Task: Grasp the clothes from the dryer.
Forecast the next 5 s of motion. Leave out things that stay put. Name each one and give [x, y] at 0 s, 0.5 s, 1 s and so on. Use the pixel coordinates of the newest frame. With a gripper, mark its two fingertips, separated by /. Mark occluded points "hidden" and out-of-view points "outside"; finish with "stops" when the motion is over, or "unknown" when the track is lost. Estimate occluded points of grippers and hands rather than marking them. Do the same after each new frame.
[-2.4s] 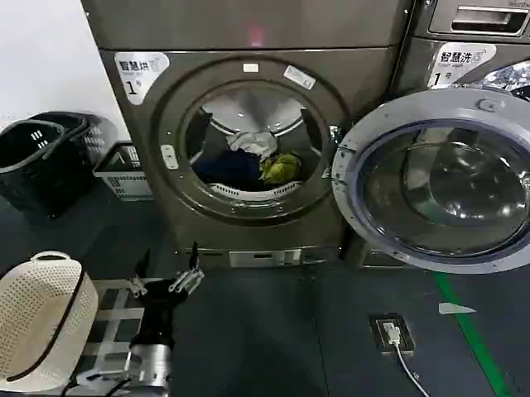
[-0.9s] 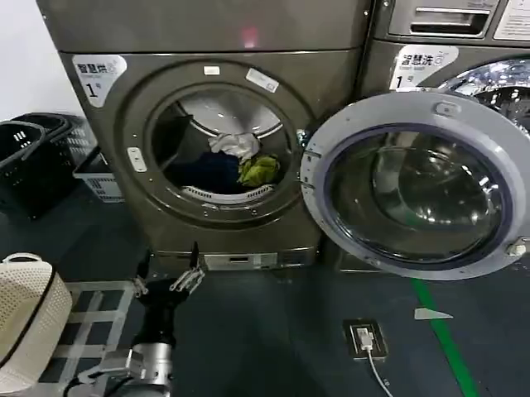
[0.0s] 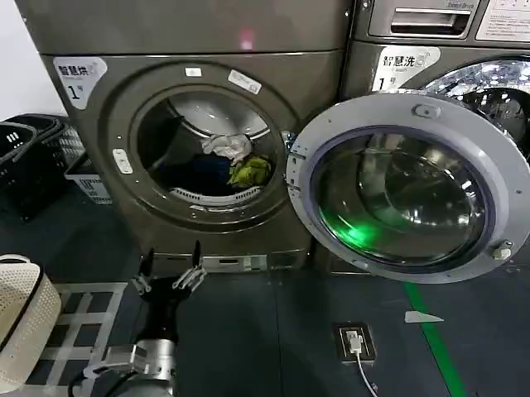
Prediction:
dark navy garment: [195, 174] [192, 181] [189, 190] [186, 202] [183, 208] [179, 220] [175, 232] [174, 242] [175, 246] stops
yellow-green garment: [249, 172] [249, 179] [249, 189] [249, 200] [248, 206] [248, 217] [246, 230] [244, 240] [245, 243] stops
black two-finger gripper: [152, 248]/[198, 241] [152, 248]/[197, 241] [152, 246]/[198, 241] [152, 245]/[197, 240] [152, 245]/[197, 240] [152, 245]/[198, 239] [152, 245]/[198, 239] [158, 236]/[202, 231] [172, 214]/[211, 211] [182, 201]/[220, 200] [189, 202]/[229, 203]

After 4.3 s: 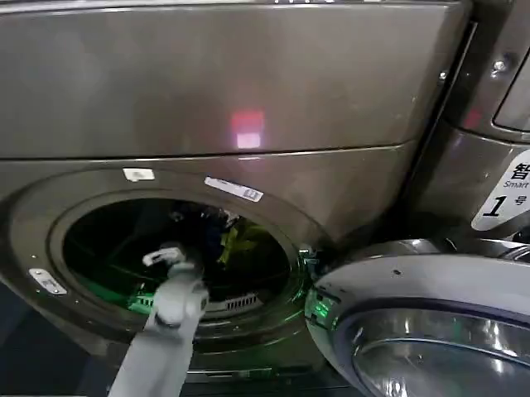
dark navy garment: [176, 248] [176, 248] [176, 248] [176, 248] [176, 248] [176, 248] [177, 249] [180, 249] [192, 245] [205, 239] [215, 235]
yellow-green garment: [245, 245] [245, 245] [245, 245] [245, 245] [245, 245] [245, 245] [245, 245] [246, 243] [252, 238] [258, 233] hidden
black two-finger gripper: [180, 201]/[217, 199] [187, 202]/[225, 202] [192, 204]/[232, 206] [194, 214]/[234, 215] [196, 226]/[235, 227] [200, 238]/[226, 239] [204, 249]/[213, 249] [206, 251]/[212, 251] [209, 234]/[214, 234] [211, 212]/[217, 212] [212, 194]/[218, 194]

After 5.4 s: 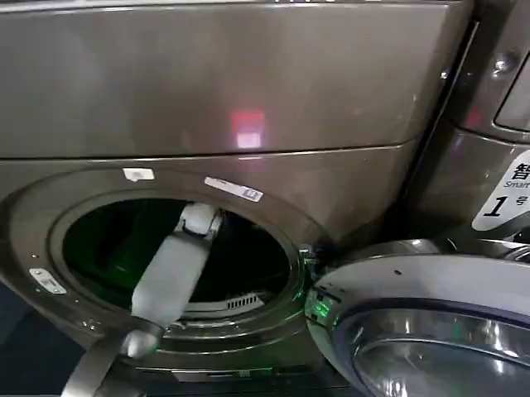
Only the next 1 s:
dark navy garment: [218, 237] [216, 247] [215, 254]
black two-finger gripper: [215, 189]/[221, 189] [215, 197]/[221, 197] [215, 203]/[221, 203]

